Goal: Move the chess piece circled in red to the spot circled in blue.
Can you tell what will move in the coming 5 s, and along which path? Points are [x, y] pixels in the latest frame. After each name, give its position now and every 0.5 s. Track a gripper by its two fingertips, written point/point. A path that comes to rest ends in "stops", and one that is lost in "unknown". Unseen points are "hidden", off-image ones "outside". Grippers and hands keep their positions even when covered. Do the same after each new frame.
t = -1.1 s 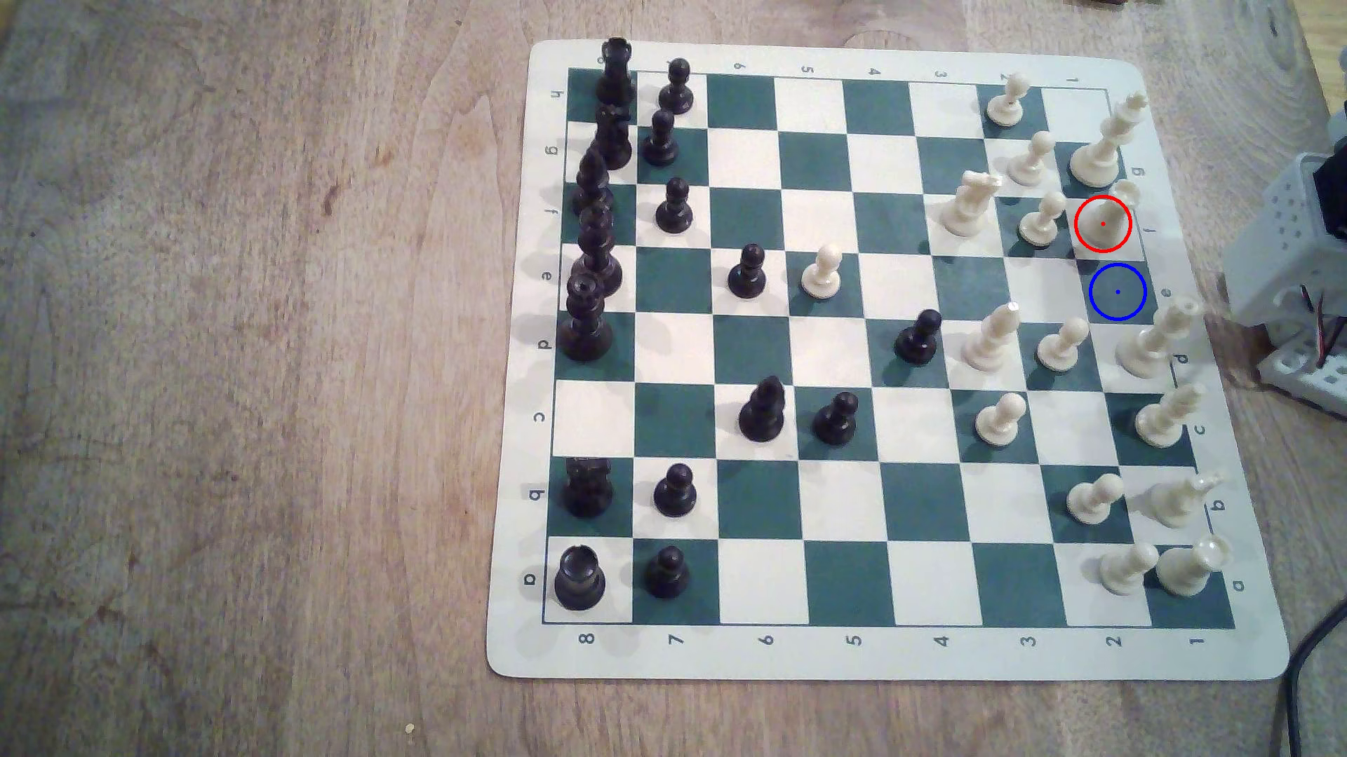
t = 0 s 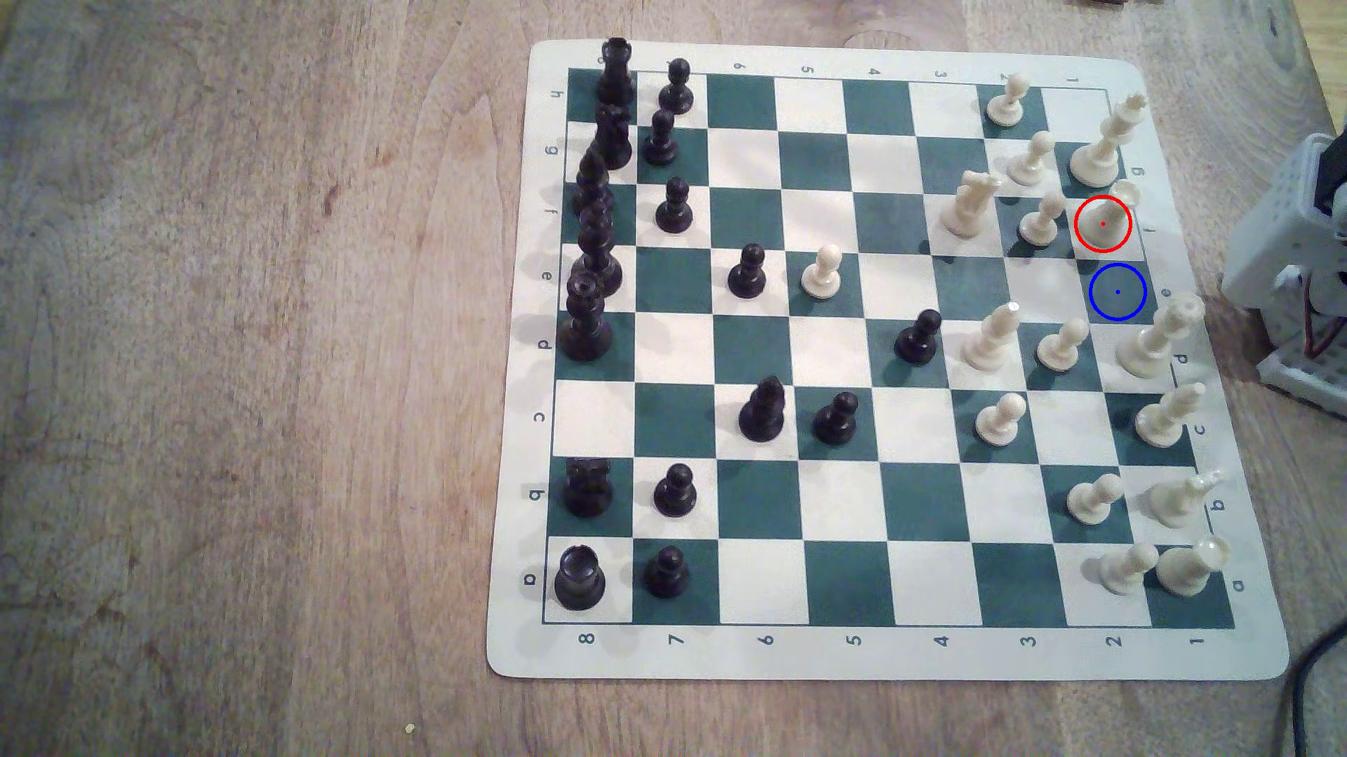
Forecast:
white rook: [1111, 212] [1111, 212] [1111, 212] [1111, 212] [1111, 212] [1111, 212] [1111, 212] [1118, 214] [1142, 243] [1139, 270] [1135, 275]
gripper: outside [1147, 56]/[1147, 56] [1169, 183]/[1174, 176] [1148, 192]/[1162, 176] [1118, 209]/[1135, 192] [1097, 214]/[1113, 197] [1095, 213]/[1102, 205] [1113, 211]/[1119, 204] [1131, 244]/[1136, 235] [1132, 287]/[1135, 277] [1122, 288]/[1125, 278]

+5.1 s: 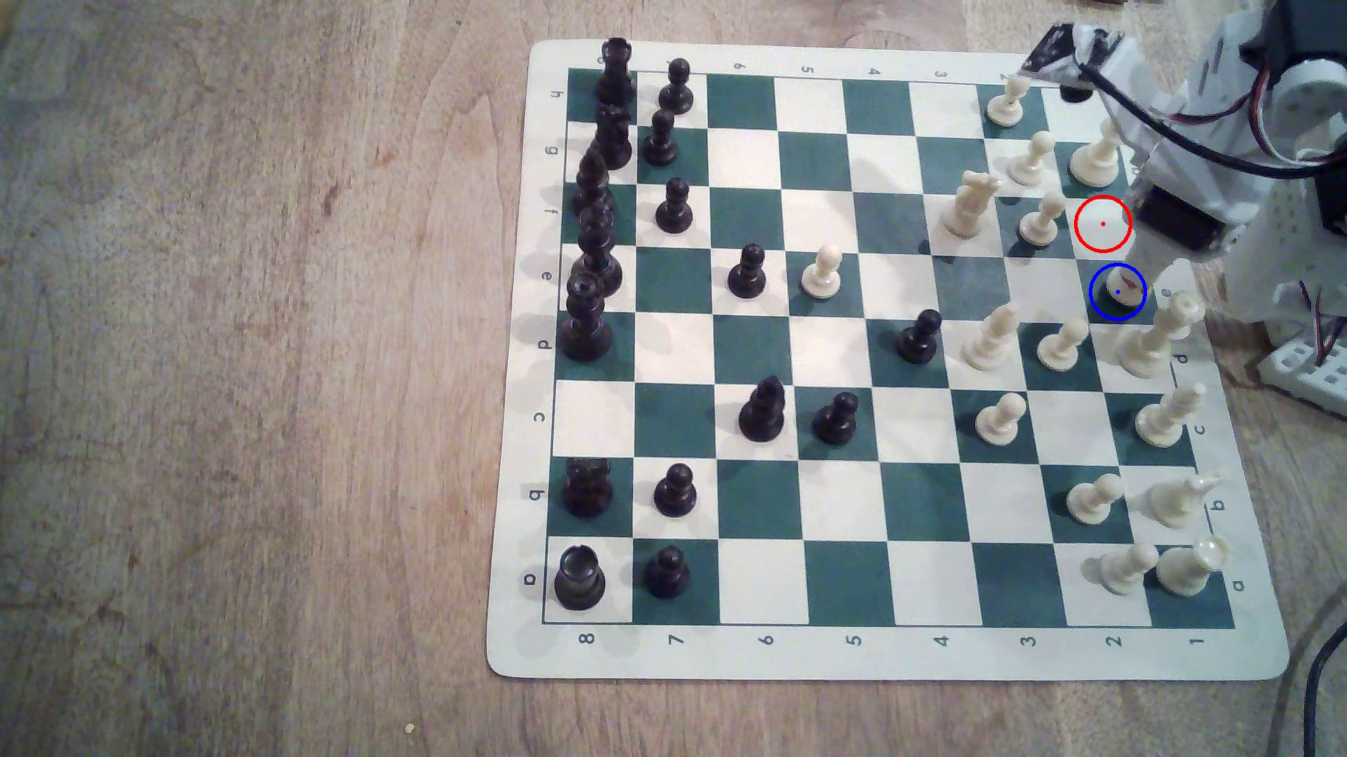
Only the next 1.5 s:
gripper: [1123, 286]/[1127, 276] [1118, 286]/[1122, 276] [1129, 277]/[1140, 246] [1155, 250]/[1167, 219]

